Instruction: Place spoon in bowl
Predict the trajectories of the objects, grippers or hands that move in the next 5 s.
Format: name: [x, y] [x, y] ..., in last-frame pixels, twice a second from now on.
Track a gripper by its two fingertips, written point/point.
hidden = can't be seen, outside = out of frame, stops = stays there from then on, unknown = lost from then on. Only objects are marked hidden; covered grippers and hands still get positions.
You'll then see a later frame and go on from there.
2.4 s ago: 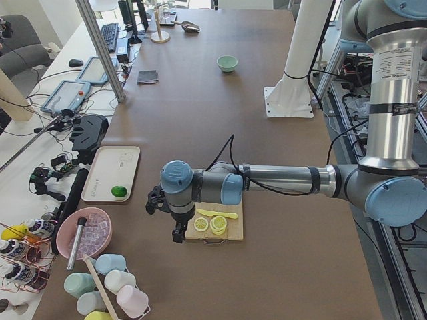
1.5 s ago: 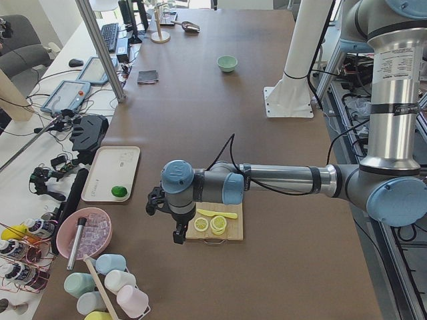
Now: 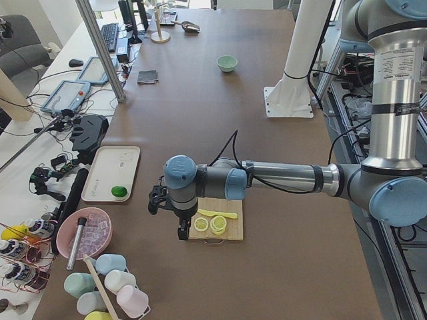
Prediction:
green bowl: [227, 63] [227, 63] [227, 63] [227, 63] [227, 63] [227, 63] [227, 64] [227, 64] [228, 67] [229, 75] [230, 83]
robot's left gripper: [186, 235]/[190, 211] [187, 232]/[192, 208] [185, 220]/[191, 197] [183, 199]/[188, 179] [186, 186]/[190, 167] [187, 184]/[191, 165] [187, 184]/[191, 166] [188, 184]/[191, 166] [194, 186]/[195, 169] [198, 193]/[199, 179] [202, 194]/[203, 181]
robot's right gripper: [217, 12]/[216, 8] [217, 13]/[216, 9] [215, 18]/[214, 14] [213, 30]/[213, 27] [216, 42]/[216, 38] [222, 54]/[222, 49] [226, 61]/[225, 56] [227, 61]/[226, 60] [227, 61]/[227, 60] [227, 69]/[227, 69] [230, 79]/[230, 79]

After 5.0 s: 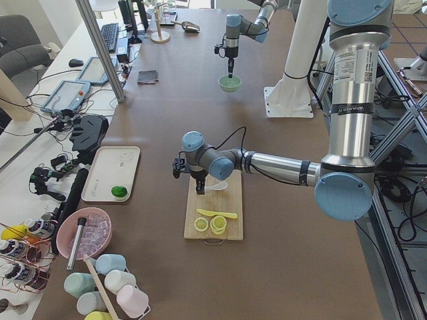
white spoon: [213, 187] [213, 187] [213, 184] [212, 176] [212, 160] [214, 132] [217, 103] [222, 91] [224, 92] stops
green bowl: [230, 83] [231, 86] [232, 89] stops
robot's left gripper: [202, 194]/[203, 182] [204, 195]/[205, 185] [205, 193]/[206, 186] [205, 187]/[205, 184] [201, 161]/[201, 158] [202, 120]/[202, 117] [211, 98]/[211, 95] [221, 93]/[220, 89] [220, 99]/[218, 87] [206, 125]/[209, 113] [189, 163]/[197, 149]
robot's right gripper: [230, 79]/[230, 79] [231, 83]/[231, 83] [232, 84]/[232, 84] [231, 84]/[231, 84] [230, 84]/[230, 81] [225, 74]/[227, 70] [219, 62]/[221, 57] [220, 54]/[221, 49] [219, 48]/[220, 44] [218, 38]/[218, 33] [217, 30]/[216, 25]

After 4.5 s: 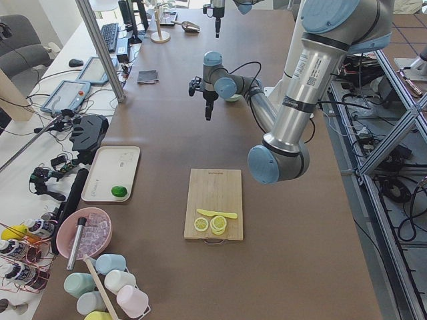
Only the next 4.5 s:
robot's left gripper: [207, 122]/[210, 110] [190, 159]/[198, 146] [183, 199]/[193, 181] [191, 216]/[199, 195] [194, 220]/[200, 198] stops
robot's right gripper: [218, 39]/[218, 34] [217, 30]/[216, 26] [216, 24]/[215, 18] [215, 20]/[215, 15] [215, 18]/[216, 13] stops

